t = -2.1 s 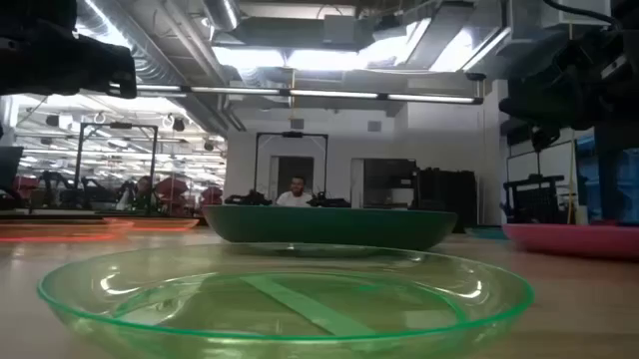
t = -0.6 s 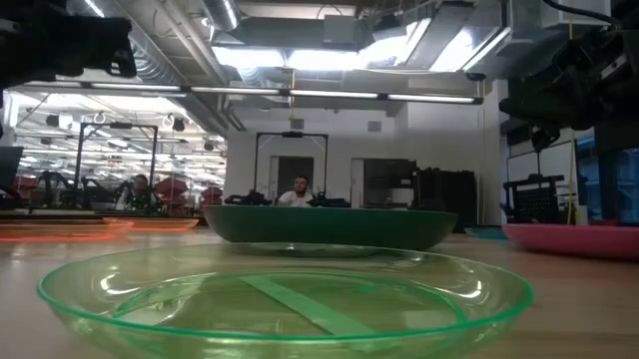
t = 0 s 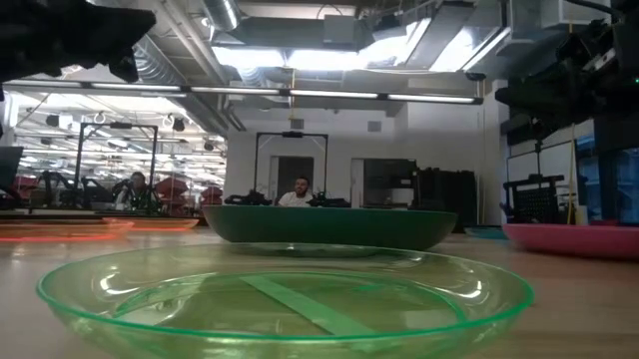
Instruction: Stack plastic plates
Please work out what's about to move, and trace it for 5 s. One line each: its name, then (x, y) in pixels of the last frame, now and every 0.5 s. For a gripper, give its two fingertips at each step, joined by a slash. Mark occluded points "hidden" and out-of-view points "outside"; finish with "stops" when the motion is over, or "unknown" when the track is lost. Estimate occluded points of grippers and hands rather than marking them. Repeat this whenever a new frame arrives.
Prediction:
dark green plate: (329, 227) (329, 227) (329, 227) (329, 227) (329, 227) (328, 227) (327, 227) (326, 227) (305, 226) stops
robot's left gripper: (154, 17)/(154, 16) (185, 26)/(185, 25) (253, 33)/(253, 33) (332, 28)/(332, 27) (430, 42)/(434, 27) (521, 99)/(549, 61) (607, 154)/outside (624, 186)/outside outside (626, 251)/outside outside
robot's right gripper: (501, 91)/(501, 91) (502, 88)/(502, 88) (503, 82)/(503, 82) (504, 77)/(504, 77) (504, 84)/(504, 84) (500, 94)/(500, 94) (499, 106)/(499, 106) stops

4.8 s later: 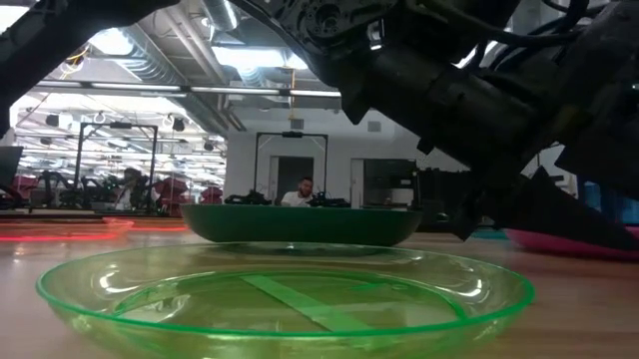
light green opaque plate: hidden hidden hidden (610, 226) (563, 194) (503, 133) (443, 93) (388, 138) (333, 182) (300, 209) (300, 209)
robot's left gripper: outside outside (627, 234)/(630, 234) (614, 199)/(614, 199) (570, 131)/(570, 131) (496, 54)/(496, 54) (356, 55)/(356, 55) (285, 142)/(285, 142) (275, 162)/(276, 161) (272, 165)/(280, 161) (286, 149)/(292, 143)
robot's right gripper: (499, 108)/(499, 108) (499, 108)/(499, 108) (499, 108)/(499, 108) (497, 107)/(497, 107) (496, 106)/(496, 106) (497, 107)/(497, 107) (497, 107)/(497, 107) (495, 108)/(495, 108) (495, 109)/(495, 109) (496, 108)/(495, 110) (502, 119)/(495, 130)

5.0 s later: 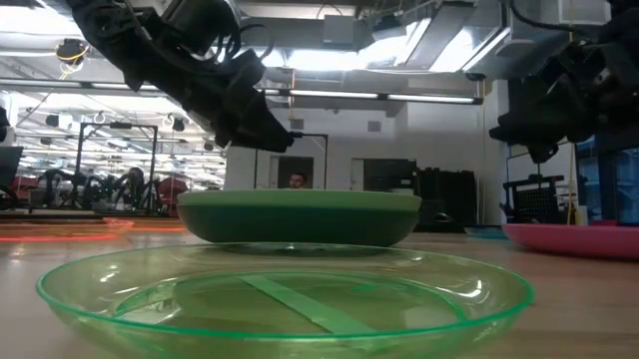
pink plate: (583, 240) (583, 240) (583, 240) (551, 219) (497, 184) (444, 150) (401, 146) (365, 164) (329, 182) (308, 192) hidden
robot's left gripper: (286, 149)/(292, 143) (287, 147)/(292, 142) (285, 149)/(291, 143) (286, 148)/(292, 143) (286, 148)/(292, 143) (286, 148)/(292, 143) (286, 146)/(292, 141) (281, 135)/(288, 131) (276, 147)/(282, 144) (249, 172)/(257, 171) (251, 222)/(258, 222)
robot's right gripper: (502, 119)/(495, 130) (507, 130)/(500, 139) (597, 147)/(584, 157) (633, 217)/(612, 223) (630, 252)/(623, 251) (506, 152)/(505, 152) (406, 116)/(406, 116) (354, 156)/(354, 156) (350, 159)/(343, 160) (345, 83)/(344, 87) (336, 71)/(340, 68)

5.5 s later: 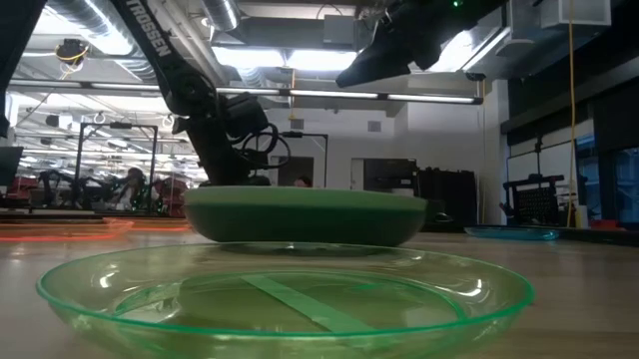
pale grey plate: hidden hidden hidden (302, 158) (301, 163) (309, 182) hidden hidden hidden hidden hidden
robot's left gripper: (248, 228)/(252, 229) (258, 220)/(259, 221) (270, 188)/(270, 188) (279, 149)/(280, 149) (299, 147)/(299, 147) (309, 173)/(309, 172) (303, 165)/(304, 164) (285, 161)/(282, 161) (255, 129)/(251, 126) stops
robot's right gripper: (339, 75)/(342, 73) (339, 75)/(342, 73) (340, 78)/(344, 75) (370, 43)/(376, 37) (430, 69)/(430, 66) (440, 92)/(439, 88) (441, 95)/(441, 90) (444, 133)/(449, 125) (455, 175)/(463, 169) (481, 218)/(492, 213) (489, 232)/(500, 227)

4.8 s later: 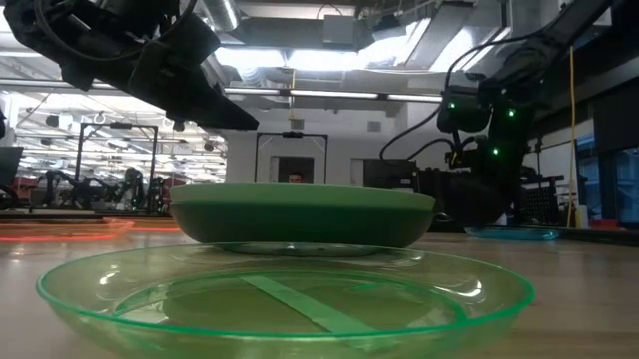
transparent blue plate: (512, 233) (514, 232) (509, 230) (482, 218) (435, 186) (388, 154) (349, 143) (321, 166) hidden hidden hidden
robot's left gripper: (257, 125)/(253, 122) (257, 126)/(253, 123) (257, 127)/(253, 124) (257, 127)/(253, 124) (257, 127)/(253, 124) (257, 127)/(253, 124) (257, 127)/(253, 124) (260, 121)/(256, 118) (259, 121)/(255, 117) (251, 107)/(243, 100) (235, 101)/(222, 93)
robot's right gripper: (482, 228)/(494, 223) (491, 232)/(496, 229) (494, 238)/(494, 238) (466, 219)/(466, 219) (421, 178)/(421, 178) (394, 135)/(394, 135) (353, 102)/(353, 102) (341, 141)/(341, 141) (343, 141)/(340, 143) (356, 103)/(347, 113) (358, 88)/(350, 103)

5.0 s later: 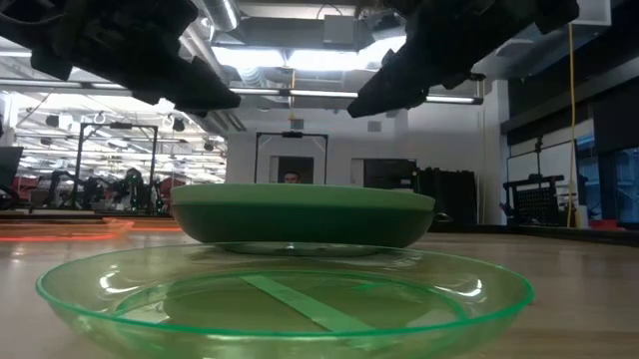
transparent green plate: (286, 303) (286, 303) (286, 303) (286, 303) (286, 303) (276, 267) (262, 217) (249, 168) hidden hidden hidden
robot's left gripper: (237, 100)/(224, 93) (219, 89)/(201, 81) (196, 41)/(167, 24) (158, 70)/(120, 49) (156, 99)/(123, 75) (157, 100)/(125, 77) (145, 97)/(108, 72) (140, 95)/(101, 70) (158, 100)/(124, 79) (224, 123)/(212, 110) (230, 176)/(233, 178)
robot's right gripper: (358, 88)/(350, 103) (363, 67)/(355, 91) (433, 16)/(417, 66) (479, 102)/(460, 155) (407, 230)/(429, 261) (401, 265)/(409, 275) (390, 229)/(390, 229) (318, 138)/(318, 138) (327, 182)/(327, 182) (342, 198)/(349, 198) (387, 135)/(391, 133)

